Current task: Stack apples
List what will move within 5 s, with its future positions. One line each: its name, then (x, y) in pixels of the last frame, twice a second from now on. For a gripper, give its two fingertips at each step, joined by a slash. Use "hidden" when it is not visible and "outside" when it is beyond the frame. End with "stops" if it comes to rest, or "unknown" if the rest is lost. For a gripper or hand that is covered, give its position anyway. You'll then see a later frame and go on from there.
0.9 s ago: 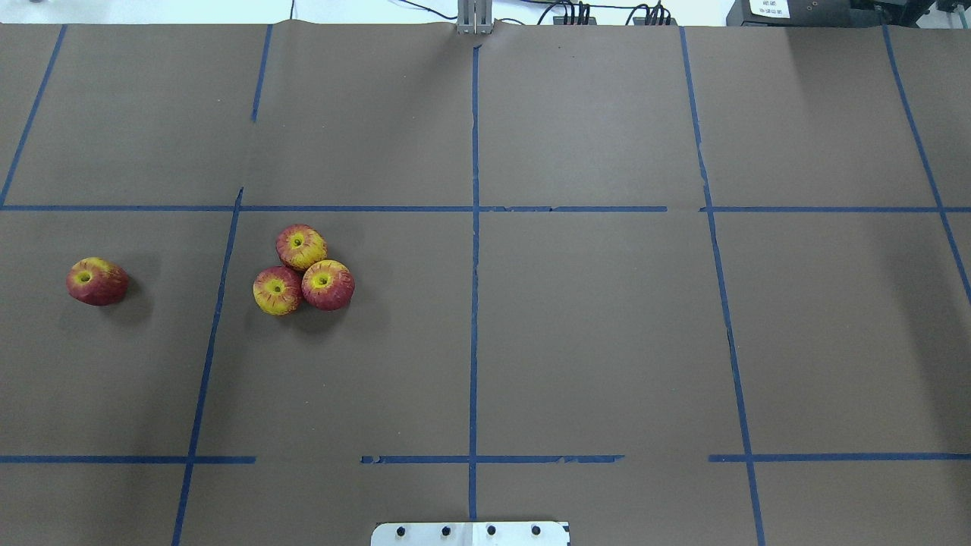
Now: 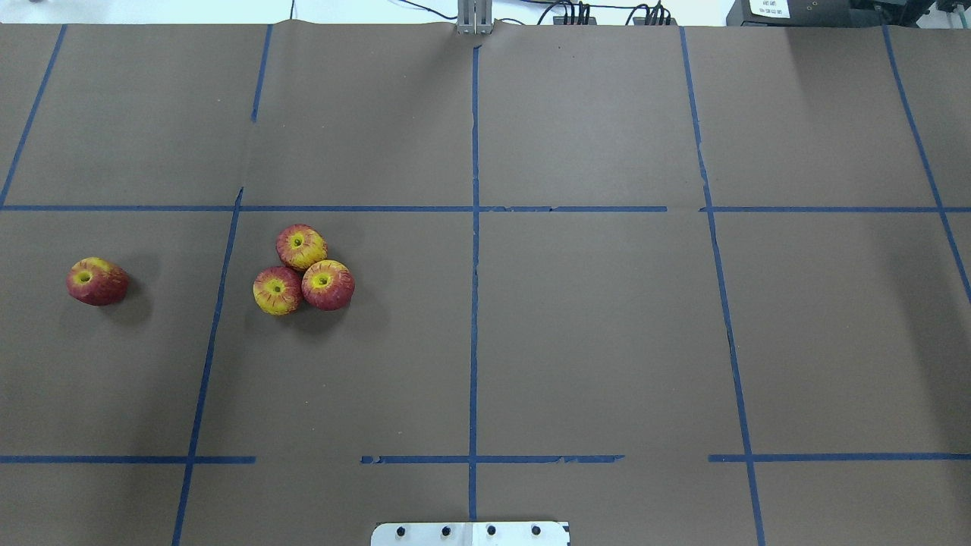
red-yellow apple: (97, 281) (97, 281) (97, 281) (97, 281) (97, 281) (97, 281) (98, 284) (99, 291) (105, 293) (156, 255) (220, 227)
black robot gripper: outside outside outside (90, 250)/(93, 239) (115, 256)/(118, 244) (119, 274)/(124, 260) (121, 289)/(127, 273) (122, 297)/(129, 282) (127, 300)/(135, 284) (171, 262)/(184, 242) (225, 234)/(246, 212)

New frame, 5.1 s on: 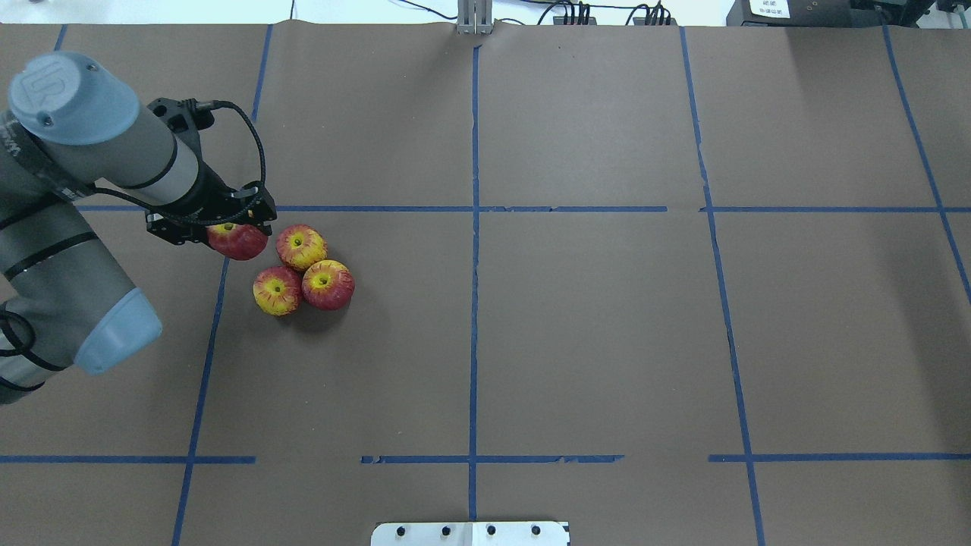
red-yellow apple: (237, 235) (259, 251) (281, 253) (282, 256) (283, 260) stops
black robot gripper: (240, 243)/(262, 220) (264, 255)/(287, 232) (284, 259)/(308, 235) (285, 262)/(309, 238) (286, 265)/(311, 240) (280, 263)/(316, 236) (275, 253)/(317, 224) (216, 180)/(237, 158) (126, 164)/(132, 141) outside outside

